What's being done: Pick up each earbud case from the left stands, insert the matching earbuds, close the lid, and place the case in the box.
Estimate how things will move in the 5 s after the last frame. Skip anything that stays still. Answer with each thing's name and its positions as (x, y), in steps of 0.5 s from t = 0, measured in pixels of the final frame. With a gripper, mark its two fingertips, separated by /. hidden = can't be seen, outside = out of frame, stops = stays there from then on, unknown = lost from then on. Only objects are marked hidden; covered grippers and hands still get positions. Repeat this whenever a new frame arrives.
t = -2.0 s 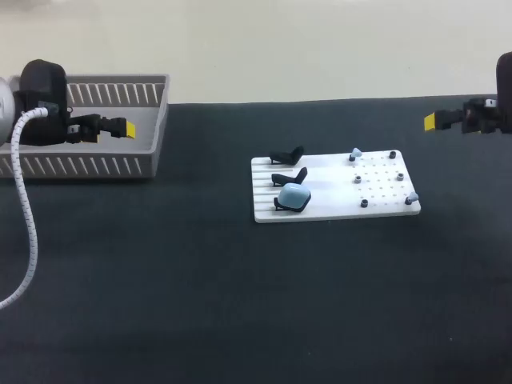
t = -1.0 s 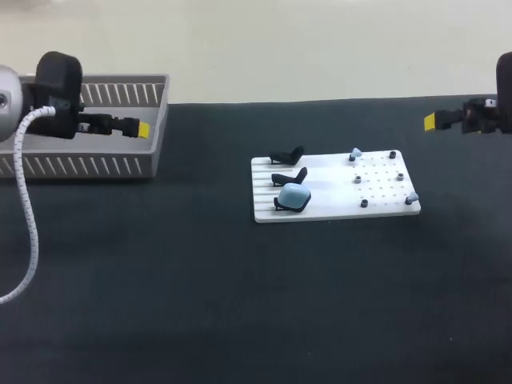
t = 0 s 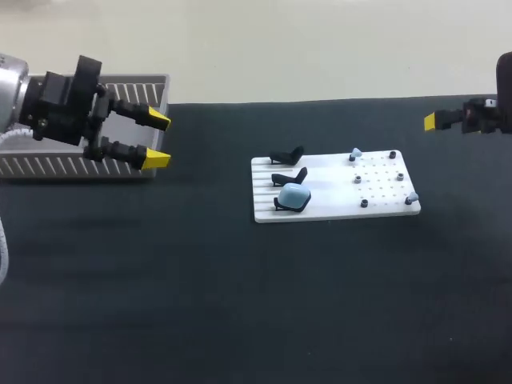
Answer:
robot's left gripper: (167, 127)/(167, 162) (175, 134)/(168, 168) (210, 157)/(205, 190) (235, 171)/(230, 200) (251, 180)/(244, 209) (262, 174)/(255, 202) (270, 179)/(262, 208) (280, 184)/(274, 207) (286, 187)/(280, 206) (288, 192)/(282, 210) (291, 193)/(286, 209)

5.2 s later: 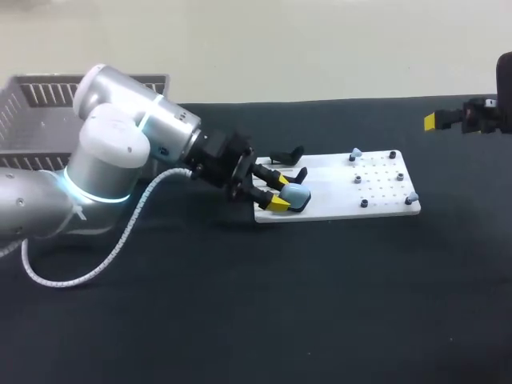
light blue earbud case: (294, 196) (292, 190) (286, 174) (261, 154) (252, 151) stops
robot's left gripper: (292, 194)/(287, 209) (294, 196)/(290, 206) (287, 175)/(283, 185) (260, 154)/(256, 165) (254, 150)/(251, 162) stops
robot's right gripper: (427, 126)/(462, 129) (427, 126)/(462, 129) (427, 126)/(462, 129) (427, 126)/(462, 129) (427, 126)/(462, 129) (425, 125)/(460, 127) (381, 152)/(414, 140) (331, 168)/(367, 159) (282, 170)/(320, 160) (257, 165)/(294, 156) (250, 163)/(286, 155)

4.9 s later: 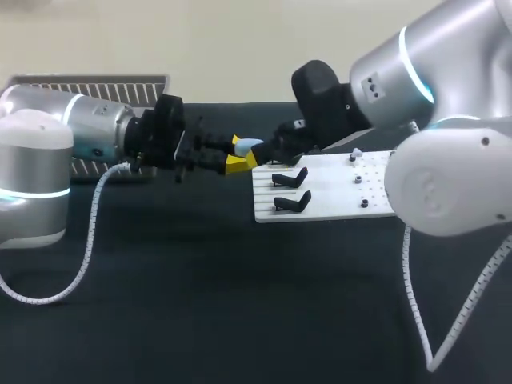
robot's right gripper: (251, 163)/(287, 155) (250, 161)/(286, 154) (253, 158)/(289, 152) (258, 145)/(293, 138) (286, 153)/(323, 137) (338, 171)/(381, 156) (369, 188)/(416, 169) (389, 205)/(433, 187) (406, 203)/(430, 193) (409, 204)/(428, 196) (406, 204)/(425, 197)

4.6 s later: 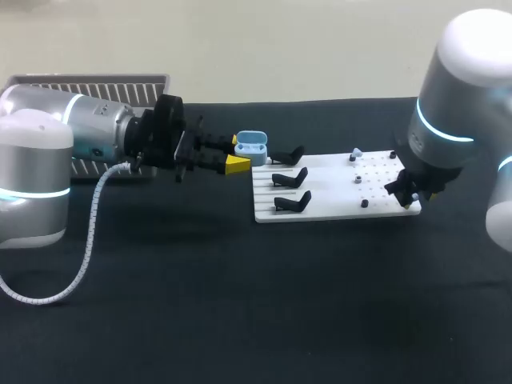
light blue earbud: (412, 198) (412, 198) (412, 197) (413, 195) (394, 183) (363, 168) (337, 161) (311, 154) (294, 147) (262, 143) (253, 139)
robot's right gripper: (408, 205)/(426, 197) (406, 202)/(424, 195) (408, 203)/(423, 197) (408, 198)/(416, 195) (393, 187)/(402, 185) (359, 172)/(369, 170) (349, 166)/(359, 164) (312, 156)/(322, 158) (297, 150)/(306, 152) (263, 145)/(272, 149) (253, 140)/(260, 144)

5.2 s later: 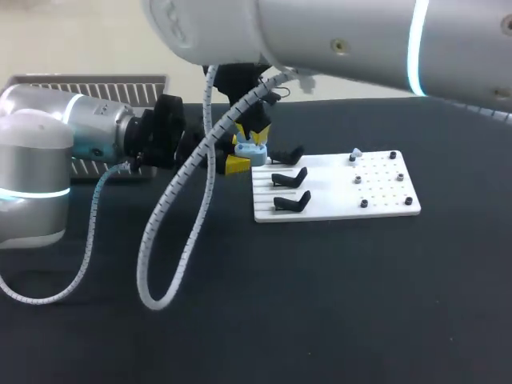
robot's right gripper: (252, 139)/(259, 143) (254, 140)/(261, 143) (256, 140)/(263, 143) (255, 142)/(262, 145) (249, 142)/(265, 150) (260, 141)/(281, 146) (325, 148)/(350, 152) (351, 142)/(381, 148) (353, 149)/(383, 155) (348, 154)/(371, 158) (347, 151)/(369, 156)

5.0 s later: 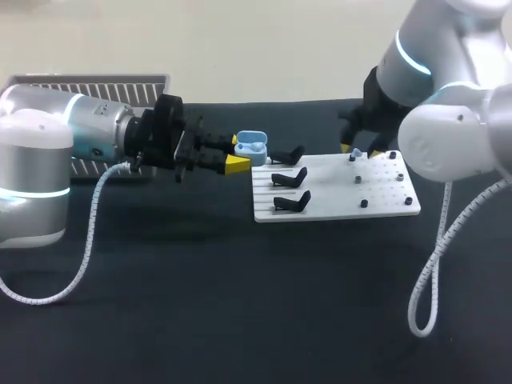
light blue earbud: (356, 154) (356, 154) (356, 154) (354, 151) (351, 148) (340, 145) (323, 143) (303, 136) (274, 129) (255, 132) (246, 136)
robot's right gripper: (347, 151)/(369, 156) (349, 154)/(368, 159) (350, 155)/(364, 159) (355, 153)/(363, 155) (357, 144)/(366, 144) (331, 147)/(340, 144) (311, 145)/(320, 143) (298, 133)/(307, 130) (264, 131)/(273, 126) (248, 135)/(256, 130) (240, 139)/(248, 135)

